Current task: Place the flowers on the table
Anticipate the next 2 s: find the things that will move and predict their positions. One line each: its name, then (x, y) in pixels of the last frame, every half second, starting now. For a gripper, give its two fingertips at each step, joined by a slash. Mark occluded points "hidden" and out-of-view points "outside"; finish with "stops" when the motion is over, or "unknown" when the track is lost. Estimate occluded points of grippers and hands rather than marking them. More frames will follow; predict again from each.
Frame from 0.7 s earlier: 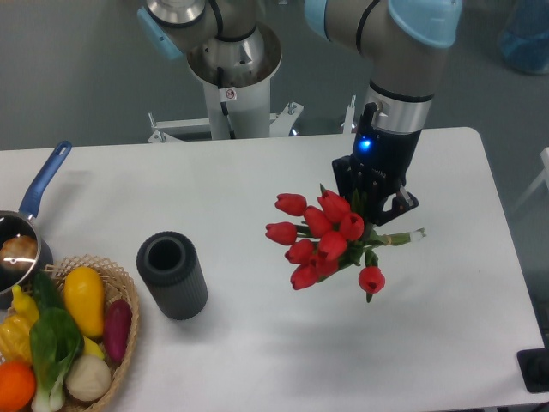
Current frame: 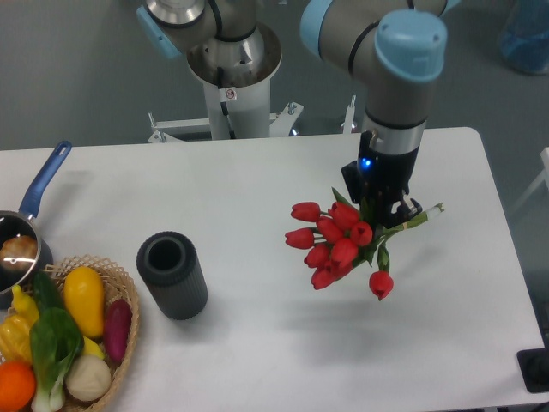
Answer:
bunch of red tulips: (349, 243) (339, 241) (330, 244) (324, 252) (323, 252)
gripper: (374, 228)/(374, 228) (354, 231)/(353, 230) (365, 231)/(349, 216) (383, 237)/(348, 205) (414, 231)/(375, 203)

